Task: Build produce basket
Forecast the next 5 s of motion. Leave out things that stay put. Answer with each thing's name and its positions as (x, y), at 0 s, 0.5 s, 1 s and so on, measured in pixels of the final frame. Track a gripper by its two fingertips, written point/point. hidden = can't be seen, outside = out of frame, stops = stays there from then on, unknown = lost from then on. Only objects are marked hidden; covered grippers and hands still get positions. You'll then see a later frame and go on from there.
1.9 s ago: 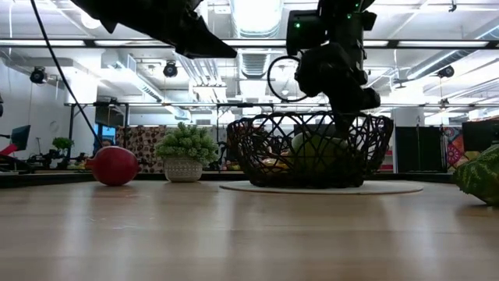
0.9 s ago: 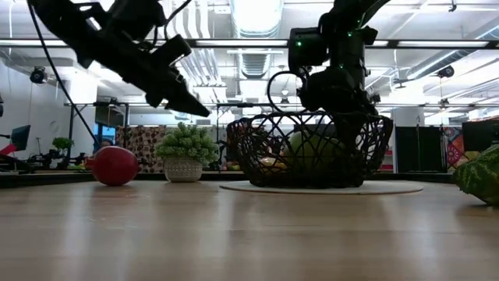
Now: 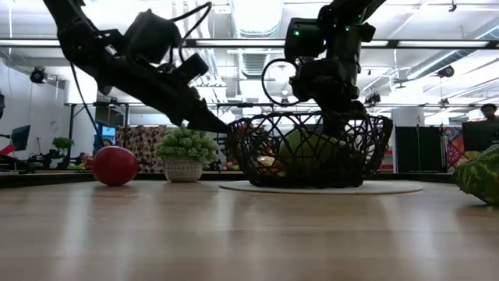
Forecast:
black wire basket: (310, 149) (313, 149) (313, 149) (313, 149) (313, 149) (315, 149) (320, 148) stops
round beige mat: (321, 187) (324, 187) (324, 187) (324, 187) (324, 187) (326, 187) (334, 188) stops
large green pear: (306, 151) (292, 143) (305, 150) (315, 155) (313, 156) (314, 157) (319, 155) (316, 151) stops
robot's left gripper: (228, 131)/(228, 131) (235, 128)/(235, 128) (236, 129)/(236, 129) (235, 130)/(235, 130) (235, 130)/(235, 130) (235, 130)/(235, 130) (235, 129)/(235, 129) (236, 129)/(236, 129) (232, 127)/(232, 127) (222, 83)/(222, 83) (188, 92)/(188, 92)
robot's right gripper: (323, 146)/(323, 146) (305, 131)/(305, 131) (284, 114)/(284, 114) (296, 121)/(296, 121) (296, 147)/(296, 147) (300, 154)/(300, 154) (303, 155)/(303, 155) (297, 154)/(298, 154) (298, 131)/(298, 131) (297, 74)/(297, 74) (309, 36)/(309, 36)

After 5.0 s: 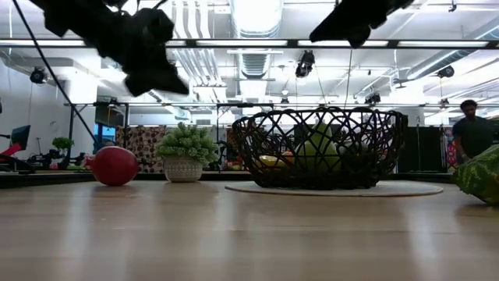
red pomegranate: (115, 165) (115, 165) (115, 165) (115, 165) (115, 165) (115, 165) (115, 165) (108, 141) (158, 86) (228, 64) (256, 83)
robot's left gripper: (188, 92)/(188, 92) (135, 119)/(135, 119) (103, 133)/(106, 134) (108, 143)/(109, 150) (112, 148)/(113, 156) (115, 155)/(114, 164) (115, 155)/(114, 162) (112, 137)/(111, 143) (153, 80)/(152, 74) (221, 58)/(223, 46) (262, 83)/(268, 75)
robot's right gripper: (309, 36)/(309, 36) (318, 34)/(318, 34) (318, 39)/(317, 39) (317, 39)/(317, 39) (318, 39)/(318, 39) (318, 40)/(318, 40) (319, 42)/(319, 42) (319, 43)/(319, 43) (324, 52)/(324, 52) (343, 43)/(343, 43) (349, 46)/(349, 46)

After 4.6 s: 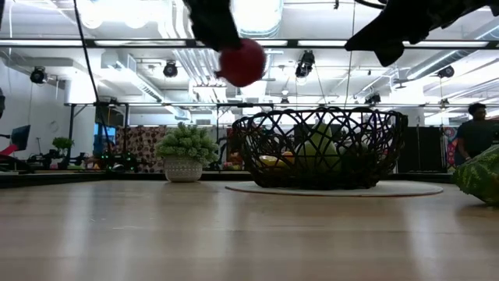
red pomegranate: (242, 62) (260, 89) (278, 116) (277, 125) (276, 135) (274, 141) (270, 142) stops
robot's left gripper: (235, 60)/(238, 49) (263, 92)/(270, 84) (268, 110)/(276, 105) (264, 119)/(273, 115) (264, 118)/(274, 114) (262, 68)/(267, 57) (240, 48)/(243, 34) (229, 49)/(233, 37) (226, 47)/(231, 36) stops
robot's right gripper: (346, 43)/(346, 44) (349, 45)/(349, 45) (348, 44)/(348, 44) (348, 44)/(348, 45) (345, 47)/(345, 47) (322, 65)/(322, 65) (295, 76)/(295, 76) (267, 95)/(267, 95) (254, 112)/(254, 112) (257, 123)/(257, 123) (267, 128)/(267, 128)

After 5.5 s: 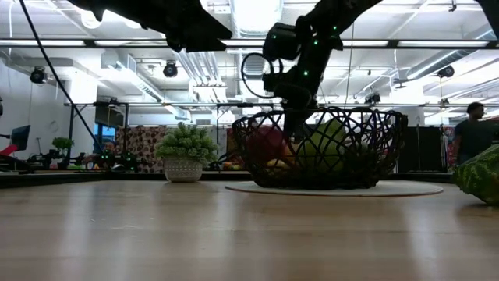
black wire basket: (320, 148) (320, 148) (320, 148) (318, 148) (314, 147) (312, 147) (308, 147) stops
round beige mat: (334, 188) (334, 188) (334, 188) (331, 188) (325, 188) (322, 188) (319, 188) stops
large green pear: (322, 149) (322, 149) (323, 149) (334, 148) stops
robot's left gripper: (225, 47)/(230, 36) (225, 47)/(230, 37) (225, 47)/(230, 37) (225, 47)/(230, 36) (226, 49)/(230, 38) (201, 91)/(188, 74) (217, 115)/(219, 107) (224, 123)/(231, 117) (223, 121)/(230, 116) (221, 117)/(228, 110) (206, 74)/(205, 52)
robot's right gripper: (282, 139)/(283, 139) (281, 144)/(281, 144) (267, 130)/(267, 130) (266, 132)/(266, 132) (261, 129)/(261, 129) (259, 124)/(259, 124) (256, 118)/(256, 118) (255, 120)/(255, 120) (260, 128)/(260, 129) (264, 98)/(264, 98) (287, 59)/(287, 59)

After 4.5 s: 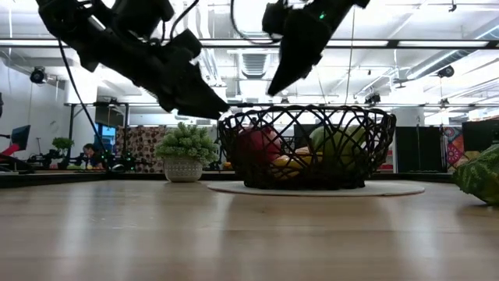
robot's left gripper: (220, 116)/(226, 109) (203, 74)/(201, 50) (44, 128)/(42, 125) outside outside outside outside outside outside outside outside
robot's right gripper: (266, 95)/(266, 95) (288, 57)/(288, 57) (300, 36)/(300, 36) (298, 45)/(298, 45) (301, 52)/(301, 52) (301, 52)/(301, 52) (306, 60)/(306, 61) (309, 66)/(309, 66) stops

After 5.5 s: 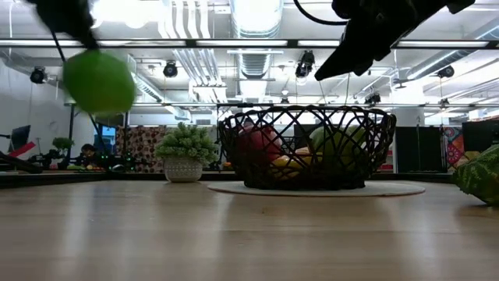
round green apple: (99, 83) (210, 49) (266, 84) (263, 115) (264, 129) (268, 133) (271, 136) stops
robot's left gripper: (99, 55)/(99, 55) (207, 26)/(207, 26) (262, 64)/(262, 64) (262, 107)/(262, 107) (262, 111)/(262, 111) (259, 87)/(259, 86) (259, 51)/(257, 48) outside stops
robot's right gripper: (314, 75)/(314, 75) (331, 64)/(331, 64) (354, 69)/(354, 69) (352, 70)/(352, 70) (351, 70)/(351, 70) (356, 62)/(356, 62) (393, 17)/(393, 17) outside outside outside/(487, 165) (488, 197)/(480, 193)

